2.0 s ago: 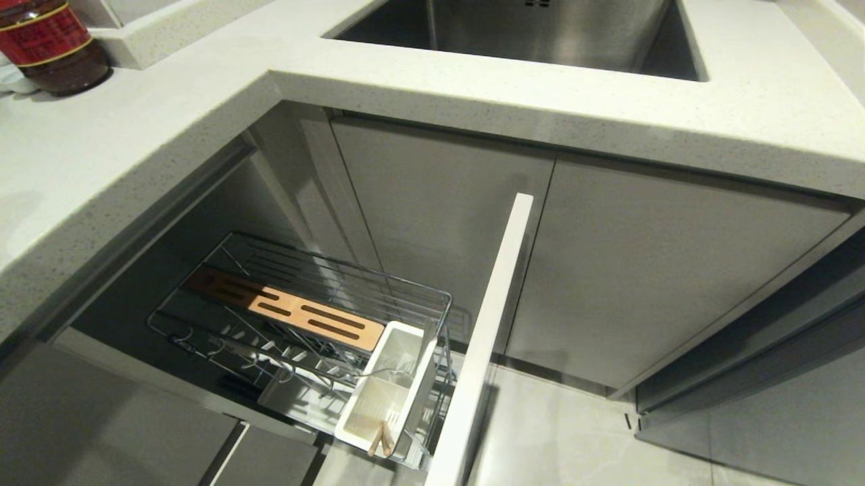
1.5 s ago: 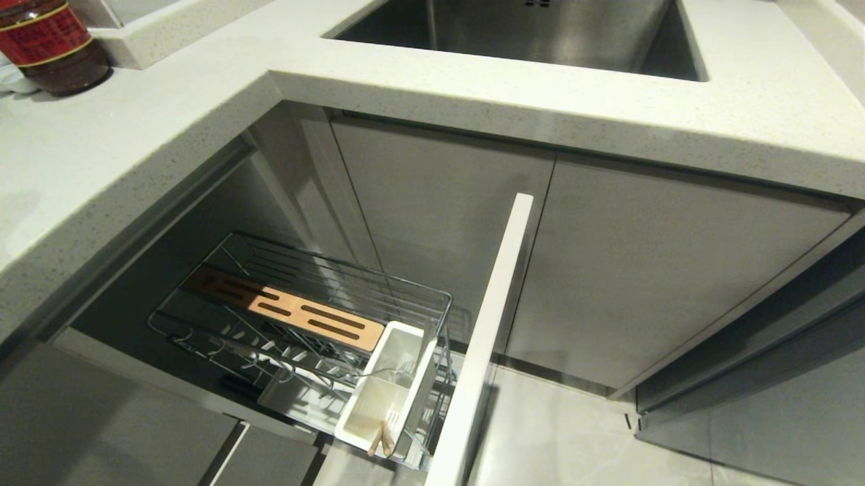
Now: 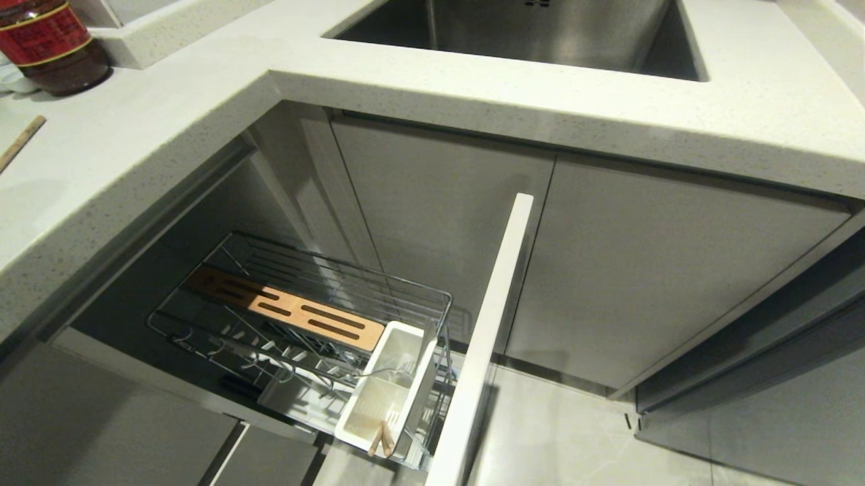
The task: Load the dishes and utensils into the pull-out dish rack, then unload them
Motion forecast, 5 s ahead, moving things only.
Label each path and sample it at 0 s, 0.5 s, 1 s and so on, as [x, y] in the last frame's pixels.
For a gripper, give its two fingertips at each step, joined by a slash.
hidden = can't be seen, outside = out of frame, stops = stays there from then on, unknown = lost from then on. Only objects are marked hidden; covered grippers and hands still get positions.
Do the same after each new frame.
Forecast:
robot's left gripper: outside outside [69, 23]/[69, 21] [295, 266]/[297, 266] [319, 320]/[361, 329] [323, 342]/[379, 370] [329, 345]/[384, 386] [325, 336]/[382, 379] [323, 347]/[378, 397] [325, 344]/[381, 394] [342, 356]/[368, 380]

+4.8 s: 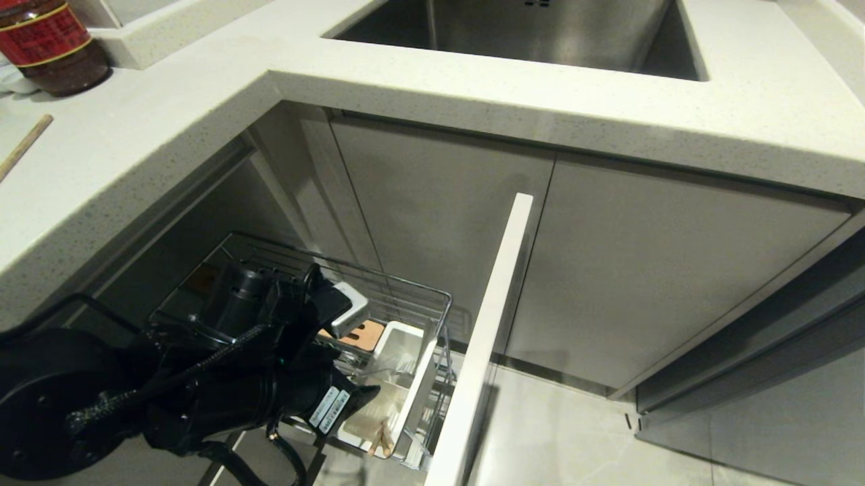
metal fork: [383, 374] [378, 368] [374, 362] [367, 347] [341, 287] [264, 189] [83, 53] hidden hidden hidden hidden
robot's left gripper: [336, 351]/[374, 385] [358, 365]/[359, 366] [360, 350]/[362, 351] [333, 309]/[335, 310] [301, 254]/[303, 255] [194, 144]/[196, 143] outside outside outside outside outside

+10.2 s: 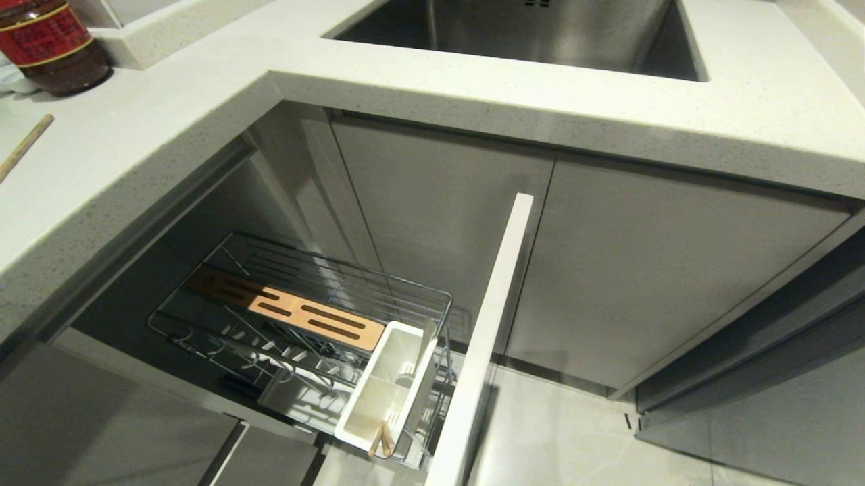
pull-out dish rack drawer: [354, 354] [354, 354] [354, 354] [354, 354] [353, 353] [343, 350] [334, 346] [315, 341] [292, 334] [270, 323] [248, 307]
robot's left gripper: outside outside outside [360, 113]/[361, 111] [488, 269]/[489, 268] [514, 322]/[516, 322] [490, 328]/[492, 328] [434, 298]/[436, 298] [362, 262]/[364, 262] [293, 247]/[295, 247] [219, 224]/[220, 224]

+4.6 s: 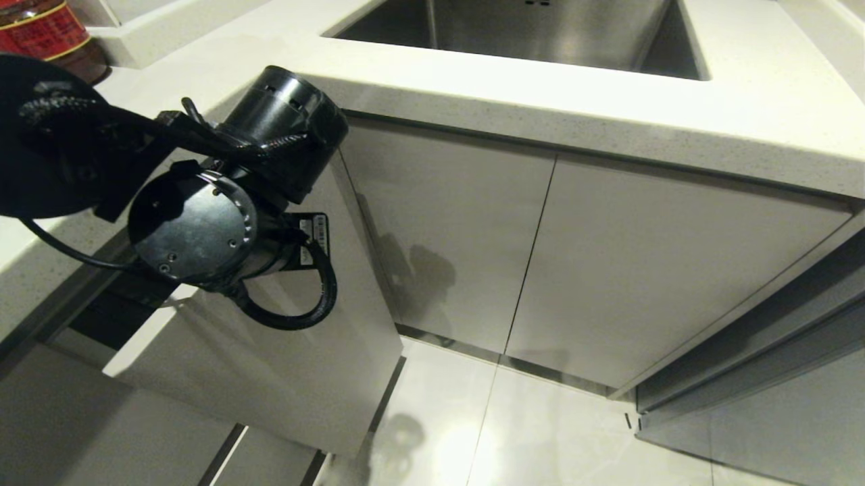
wooden chopstick: hidden hidden [13, 159] hidden [13, 159] [13, 159] [13, 159] [13, 159] [16, 165] [45, 200] [102, 218]
pull-out dish rack drawer: [265, 320] [243, 304] [229, 298] [227, 297] [227, 297] [227, 297] [227, 297] [227, 297] [229, 298] [252, 308] [279, 322]
robot's left gripper: [278, 243]/[279, 243] [207, 221]/[209, 220] [216, 222]/[218, 222] [188, 162]/[190, 162] outside outside outside outside stops

